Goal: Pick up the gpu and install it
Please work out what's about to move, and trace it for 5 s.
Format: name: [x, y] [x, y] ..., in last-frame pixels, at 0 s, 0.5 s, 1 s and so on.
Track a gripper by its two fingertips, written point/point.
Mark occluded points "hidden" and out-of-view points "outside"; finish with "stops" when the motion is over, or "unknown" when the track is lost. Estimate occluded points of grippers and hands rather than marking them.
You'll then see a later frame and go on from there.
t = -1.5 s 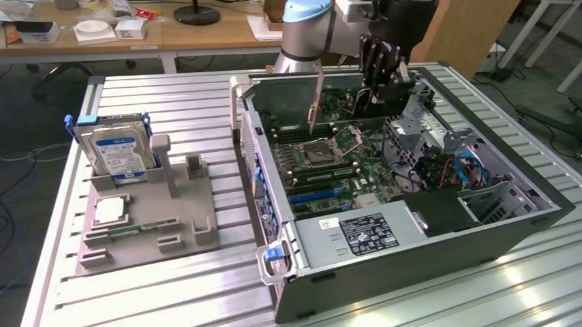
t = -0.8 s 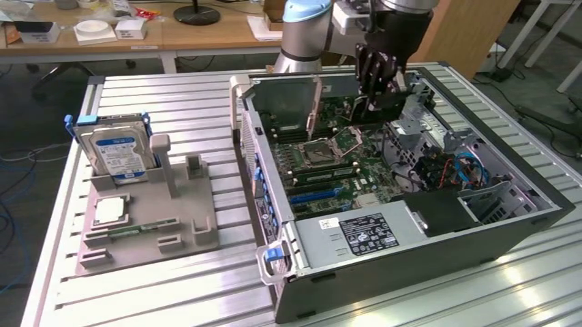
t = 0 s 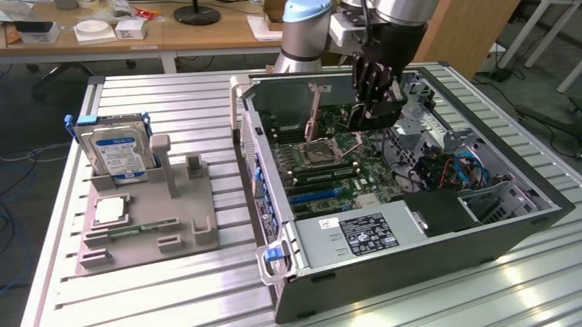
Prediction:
graphics card with metal bracket: [352, 114] [351, 118] [349, 121] [345, 125] [337, 128] [337, 130] [338, 133] [337, 136] [335, 140] [332, 144] [330, 148]
gripper: [359, 118]/[363, 125] [357, 121]/[361, 128] [355, 125]/[359, 132] [354, 129]/[357, 136] [344, 132]/[348, 139] [343, 134]/[347, 142] [344, 137]/[348, 145] [346, 141]/[350, 148] [342, 144]/[345, 151] [340, 147]/[344, 154] [337, 151]/[340, 158]

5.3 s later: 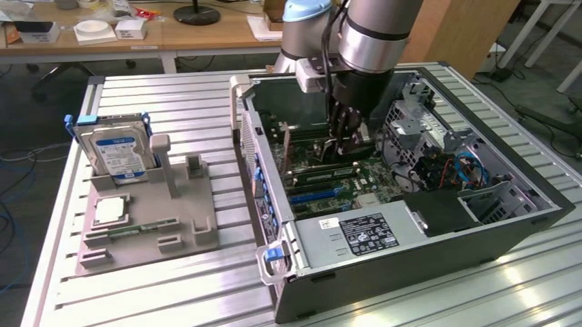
graphics card with metal bracket: [328, 150] [326, 152] [324, 156] [323, 160] [321, 163] [320, 167] [319, 168] [319, 170] [318, 173] stops
gripper: [333, 152]/[337, 160] [333, 156]/[337, 164] [331, 160]/[335, 167] [329, 163]/[332, 171] [328, 167]/[331, 174] [327, 170]/[331, 177] [327, 171]/[330, 179] [325, 173]/[329, 181] [324, 175]/[328, 182] stops

